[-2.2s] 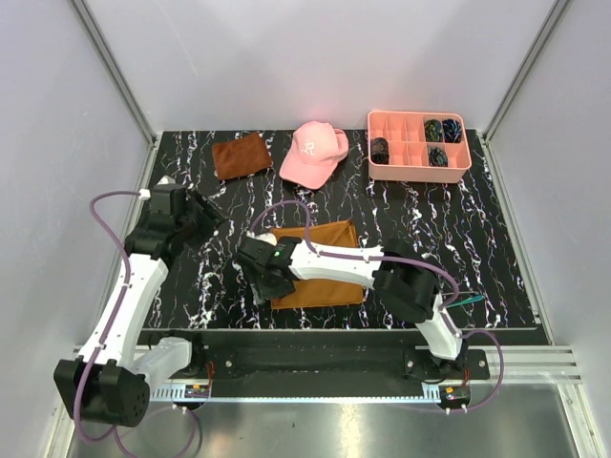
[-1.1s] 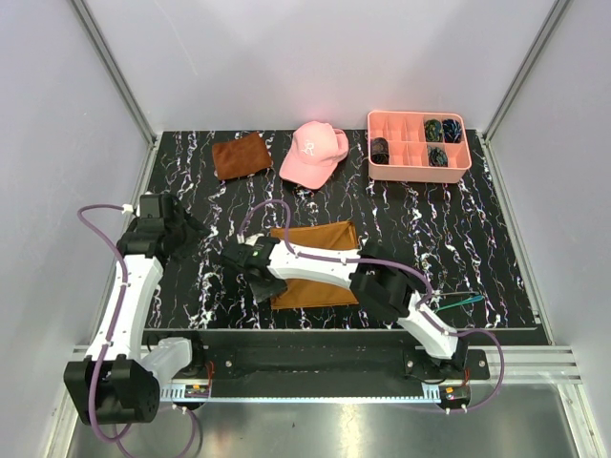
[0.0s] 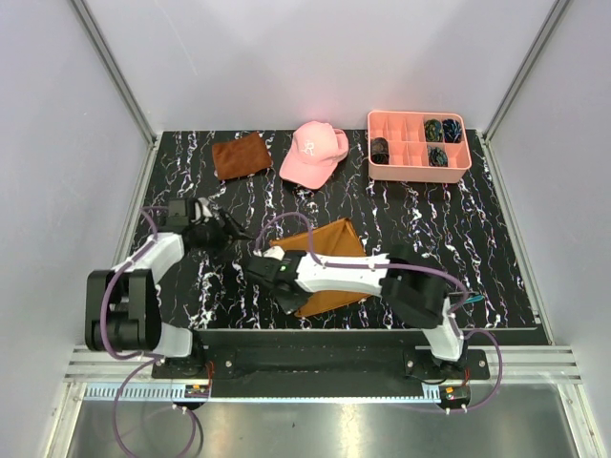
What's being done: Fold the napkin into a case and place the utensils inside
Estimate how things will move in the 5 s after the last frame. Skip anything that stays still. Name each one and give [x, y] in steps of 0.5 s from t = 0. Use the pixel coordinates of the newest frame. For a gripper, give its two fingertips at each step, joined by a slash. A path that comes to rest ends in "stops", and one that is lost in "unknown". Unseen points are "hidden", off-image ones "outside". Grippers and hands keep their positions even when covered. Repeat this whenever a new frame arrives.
orange cloth napkin: [327, 268] [327, 266] [327, 266] [327, 266] [326, 266] [257, 257] [215, 277] [238, 283] [251, 286] [259, 288] [259, 288]
robot's left gripper: [240, 255]/[255, 237] [260, 257]/[274, 242] [269, 255]/[282, 242] [274, 253]/[284, 244] [277, 249]/[277, 249] [202, 209]/[202, 209] [205, 220]/[205, 220] [271, 245]/[271, 245] [287, 244]/[288, 243] [285, 208]/[302, 201] [282, 246]/[295, 243]
robot's right gripper: [296, 307]/[296, 307] [297, 295]/[297, 295] [297, 291]/[297, 291] [299, 290]/[299, 290] [298, 290]/[298, 290] [229, 278]/[229, 278] [211, 298]/[211, 298] [285, 310]/[285, 310] [296, 310]/[296, 310] [298, 315]/[314, 316] [314, 262]/[317, 263]

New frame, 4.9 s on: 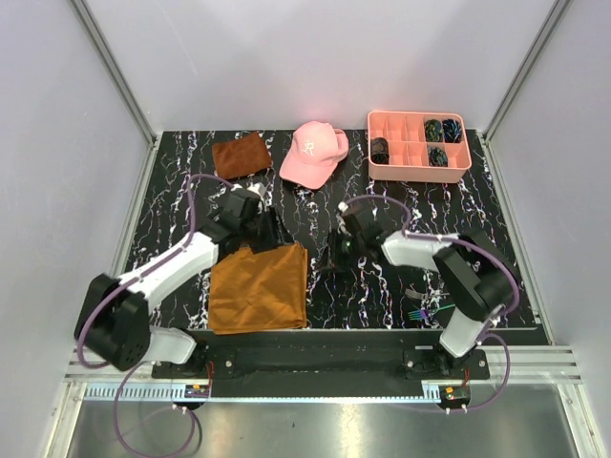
robot's left gripper: [279, 245]/[293, 241] [297, 241]/[309, 239] [295, 246]/[304, 245] [297, 245]/[300, 245] [298, 243]/[298, 243] [299, 243]/[299, 243] [303, 245]/[303, 245] [304, 247]/[304, 247] [307, 247]/[307, 247] [297, 247]/[315, 245] [250, 253]/[268, 247]
robot's right gripper: [315, 269]/[320, 270] [309, 256]/[310, 256] [310, 255]/[310, 255] [309, 255]/[309, 255] [308, 254]/[308, 254] [305, 254]/[305, 254] [305, 254]/[305, 254] [307, 252]/[307, 252] [314, 247]/[314, 247] [321, 266]/[326, 267] [294, 297]/[307, 299]

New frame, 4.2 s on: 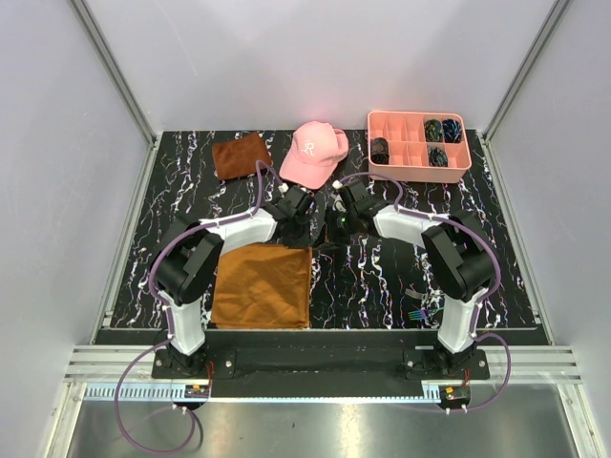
orange cloth napkin: [263, 286] [262, 283] [262, 280] [264, 276] [287, 267] [303, 261] [303, 261] [303, 261] [304, 262] [306, 266] [309, 265]
robot's left gripper: [308, 247]/[308, 247] [285, 235]/[304, 232] [238, 257]/[257, 250] [231, 256]/[249, 247] [240, 248]/[252, 239] [199, 246]/[213, 232] [188, 257]/[202, 239] [183, 258]/[198, 240] [183, 262]/[197, 242] [224, 266]/[237, 248] [246, 263]/[259, 246]
robot's right gripper: [314, 248]/[315, 248] [308, 284]/[319, 287] [293, 292]/[305, 293] [309, 279]/[309, 279] [345, 263]/[352, 263] [286, 263]/[311, 257] [265, 295]/[280, 289] [262, 297]/[275, 291] [273, 294]/[274, 293] [277, 296]/[277, 296] [288, 286]/[288, 286]

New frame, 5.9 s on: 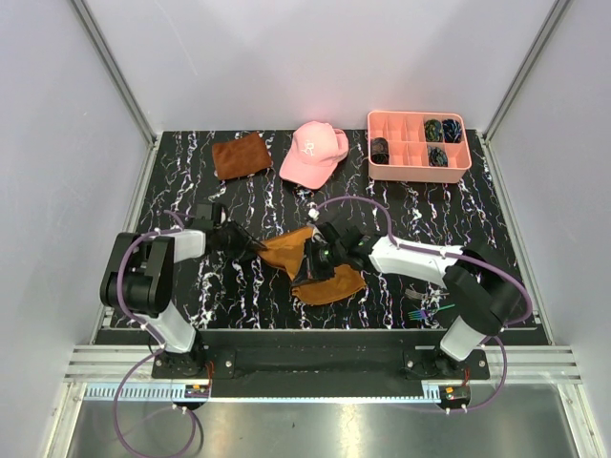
orange cloth napkin: [314, 265] [308, 267] [301, 272] [307, 272] [313, 271] [310, 271] [308, 271] [311, 271] stops
robot's left gripper: [262, 251]/[265, 247] [254, 251]/[254, 251] [249, 251]/[249, 251] [257, 252]/[257, 252] [264, 244]/[264, 244] [263, 242]/[263, 242] [266, 242]/[266, 242] [269, 243]/[269, 243] [270, 247]/[270, 247] stops
robot's right gripper: [295, 283]/[295, 283] [289, 292]/[289, 292] [285, 306]/[285, 306] [295, 307]/[295, 307] [289, 304]/[290, 304] [277, 293]/[291, 296] [288, 238]/[289, 238] [283, 239]/[283, 239] [285, 238]/[293, 240] [274, 308]/[294, 299] [280, 314]/[297, 306]

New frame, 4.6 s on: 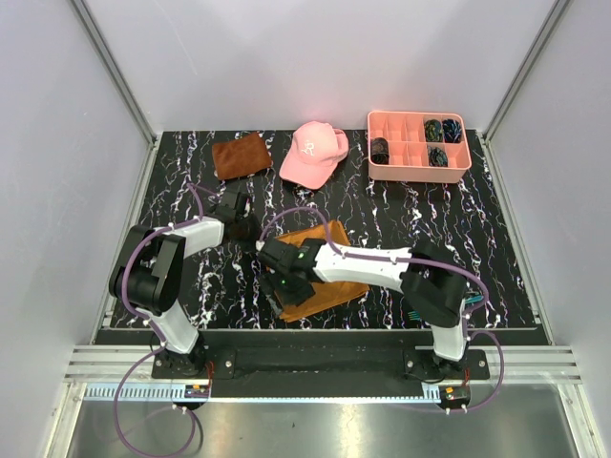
orange cloth napkin: [315, 271] [315, 271] [315, 271] [314, 272] [303, 279] [306, 278] [315, 277] [320, 278] [310, 278] [278, 281] [285, 283]
robot's left gripper: [272, 247]/[272, 247] [273, 247]/[273, 247] [271, 247]/[271, 247] [270, 247]/[270, 247] [256, 249]/[256, 249] [256, 248]/[256, 248] [267, 245]/[267, 245] [278, 244]/[278, 244] [258, 253]/[258, 253] [229, 251]/[229, 251] [244, 252]/[244, 252]
robot's right gripper: [275, 314]/[295, 304] [280, 313]/[296, 305] [277, 317]/[292, 308] [288, 311]/[288, 311] [278, 314]/[278, 314] [283, 313]/[283, 313] [297, 312]/[297, 312] [307, 310]/[308, 310] [292, 318]/[292, 318] [259, 322]/[259, 322] [280, 317]/[280, 317]

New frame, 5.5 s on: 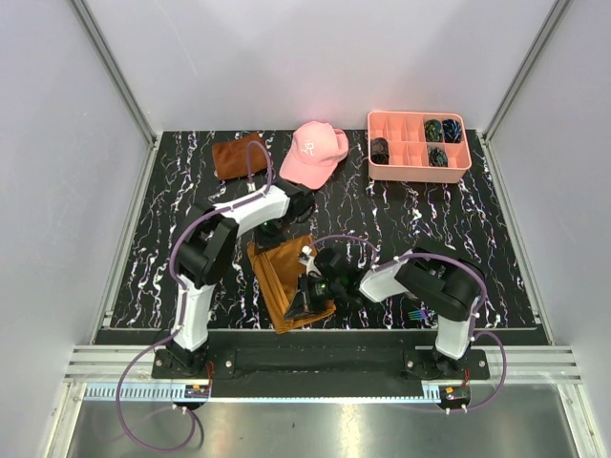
orange cloth napkin: [291, 283] [295, 283] [299, 282] [302, 282] [305, 283] [307, 284] stops
robot's left gripper: [256, 252]/[256, 252] [266, 247]/[266, 247] [271, 244]/[271, 244] [275, 245]/[275, 245] [279, 245]/[279, 245] [288, 248]/[288, 248] [294, 252]/[294, 252] [295, 252]/[295, 251] [295, 251]/[300, 251] [296, 246]/[312, 244] [290, 261]/[304, 260]
robot's right gripper: [287, 320]/[287, 320] [292, 322]/[298, 322] [308, 285]/[322, 289] [300, 250]/[302, 250] [294, 249]/[295, 249] [295, 248]/[295, 248] [294, 248]/[294, 248] [298, 242]/[298, 242] [315, 240]/[315, 240] [320, 252]/[320, 252] [312, 253]/[319, 256]

